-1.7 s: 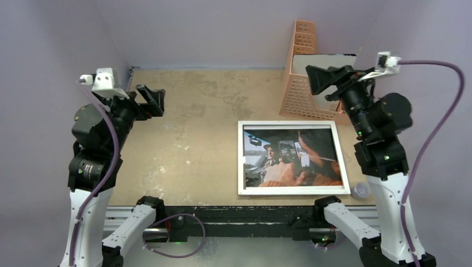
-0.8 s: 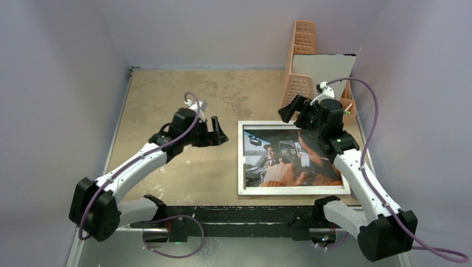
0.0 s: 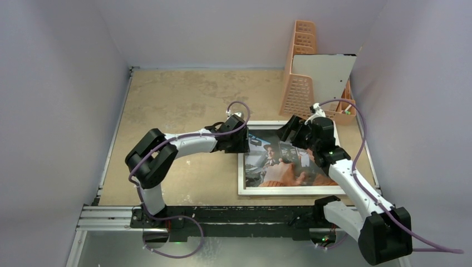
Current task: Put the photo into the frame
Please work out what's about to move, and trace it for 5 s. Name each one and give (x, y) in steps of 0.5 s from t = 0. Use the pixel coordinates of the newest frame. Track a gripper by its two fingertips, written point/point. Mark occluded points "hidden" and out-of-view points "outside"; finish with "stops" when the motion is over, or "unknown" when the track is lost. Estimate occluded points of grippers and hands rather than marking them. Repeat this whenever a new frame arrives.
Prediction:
white wooden picture frame: (292, 157) (290, 156) (286, 154) (277, 154) (271, 152) (270, 152) (270, 151) (270, 149) (252, 146) (232, 146) (233, 142)
printed photo: (292, 159) (291, 159) (288, 159) (281, 162) (278, 163) stops
clear plastic sheet: (292, 159) (291, 159) (288, 159) (281, 162) (278, 163) stops
robot's left gripper: (238, 151)/(249, 150) (236, 151)/(242, 151) (235, 144)/(241, 144) (223, 144)/(228, 143) (218, 144)/(223, 143) (218, 146)/(223, 145) (219, 146)/(223, 145) (219, 142)/(224, 141) (197, 139)/(202, 138) (181, 133)/(187, 132) (182, 130)/(188, 129)
robot's right gripper: (276, 132)/(290, 137) (274, 134)/(288, 139) (274, 135)/(288, 140) (288, 131)/(303, 138) (303, 134)/(320, 143) (312, 138)/(327, 147) (312, 138)/(319, 140) (316, 133)/(322, 135) (293, 136)/(297, 137) (275, 138)/(282, 140) (273, 124)/(291, 129)

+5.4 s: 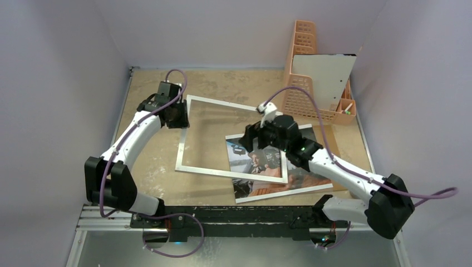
white wooden picture frame: (233, 139) (233, 137) (234, 137) (232, 136) (229, 131) (211, 121) (192, 110) (178, 101) (186, 100) (198, 109) (200, 119)
robot's left gripper: (183, 126)/(189, 125) (184, 124)/(190, 124) (184, 123)/(190, 123) (183, 118)/(189, 117) (170, 107)/(186, 106) (154, 91)/(179, 88) (109, 86)/(136, 74) (92, 81)/(117, 67) (104, 85)/(129, 72) (118, 88)/(143, 77) (131, 97)/(155, 87)
robot's right gripper: (239, 140)/(254, 132) (221, 179)/(228, 162) (222, 178)/(225, 169) (219, 174)/(220, 169) (212, 167)/(214, 162) (206, 160)/(208, 155) (174, 151)/(177, 146) (153, 115)/(156, 112) (174, 89)/(175, 90) (197, 82)/(197, 85) (202, 91)/(201, 94)

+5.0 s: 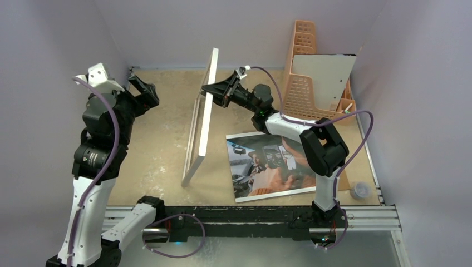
white wooden picture frame: (201, 118) (198, 132) (199, 140) (193, 137) (180, 135) stops
robot's left gripper: (129, 95)/(154, 85) (151, 118)/(173, 109) (155, 121)/(176, 112) (160, 123)/(180, 115) (160, 123)/(181, 116) (162, 124)/(183, 117) (167, 125)/(187, 119) (194, 140)/(209, 135) (213, 154)/(227, 149) (224, 162)/(235, 159) (224, 186)/(236, 184)
robot's right gripper: (201, 91)/(201, 93) (209, 106)/(210, 113) (217, 118)/(223, 124) (217, 123)/(219, 124) (199, 120)/(203, 123) (200, 127)/(212, 132) (216, 122)/(230, 123) (245, 138)/(263, 138) (261, 147)/(279, 149) (274, 147)/(286, 150) (272, 149)/(284, 153)

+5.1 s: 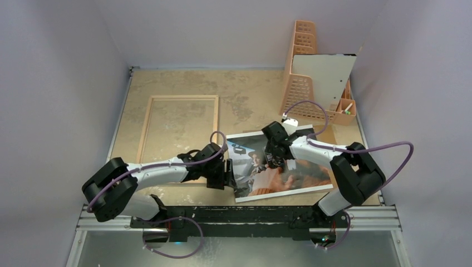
robot's left gripper: (224, 187)/(236, 186) (231, 194)/(241, 192) (234, 196)/(241, 193) (230, 193)/(235, 191) (231, 192)/(240, 188) (234, 193)/(239, 191) (233, 195)/(235, 194) (234, 194)/(237, 192) stops

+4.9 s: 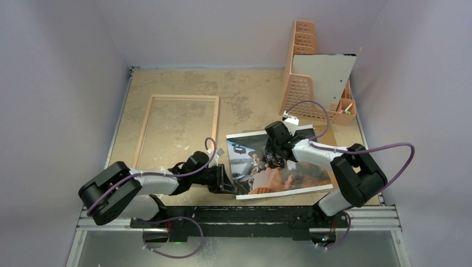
printed photo: (277, 162) (277, 162) (277, 162) (278, 160) (279, 154) (272, 150) (273, 150) (275, 150) stops
clear plastic sheet: (277, 162) (277, 162) (277, 162) (278, 160) (278, 154) (268, 149) (264, 148) (261, 147) (259, 146) stops
robot's left gripper: (235, 191)/(237, 190) (235, 190)/(237, 190) (234, 191)/(235, 190) (235, 188)/(235, 187) (239, 162)/(240, 162) (231, 133)/(232, 133) (220, 125)/(221, 125) (214, 115)/(215, 115) (212, 111)/(213, 111) (209, 109)/(211, 109) (207, 105)/(209, 105)
robot's right gripper: (271, 145)/(282, 149) (271, 145)/(282, 149) (271, 145)/(282, 149) (271, 146)/(284, 149) (274, 127)/(291, 133) (268, 116)/(287, 118) (251, 119)/(269, 114) (217, 151)/(235, 139) (217, 155)/(233, 149) (233, 155)/(240, 154) (233, 152)/(233, 152)

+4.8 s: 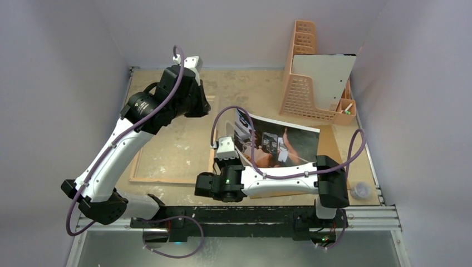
white wooden picture frame: (178, 139) (178, 139) (178, 139) (178, 139) (178, 139) (181, 139) (191, 139) (195, 140) stops
clear plastic sheet: (257, 145) (256, 144) (253, 140) (246, 116) (248, 109) (250, 106) (253, 107) (244, 105) (227, 102) (187, 97) (175, 114)
robot's left gripper: (209, 107)/(210, 107) (197, 104)/(216, 103) (167, 73)/(195, 69) (162, 83)/(190, 78) (198, 132)/(220, 133) (208, 138)/(222, 138) (224, 139)/(230, 139) (226, 139)/(236, 138) (162, 112)/(179, 103) (117, 103)/(136, 89) (106, 97)/(127, 81)
robot's right gripper: (236, 151)/(236, 151) (221, 145)/(221, 145) (212, 136)/(212, 136) (230, 77)/(230, 77) (257, 73)/(257, 73) (261, 75)/(261, 75) (263, 80)/(263, 80) (265, 80)/(265, 80) (237, 78)/(237, 78) (192, 83)/(192, 83) (188, 99)/(188, 99)

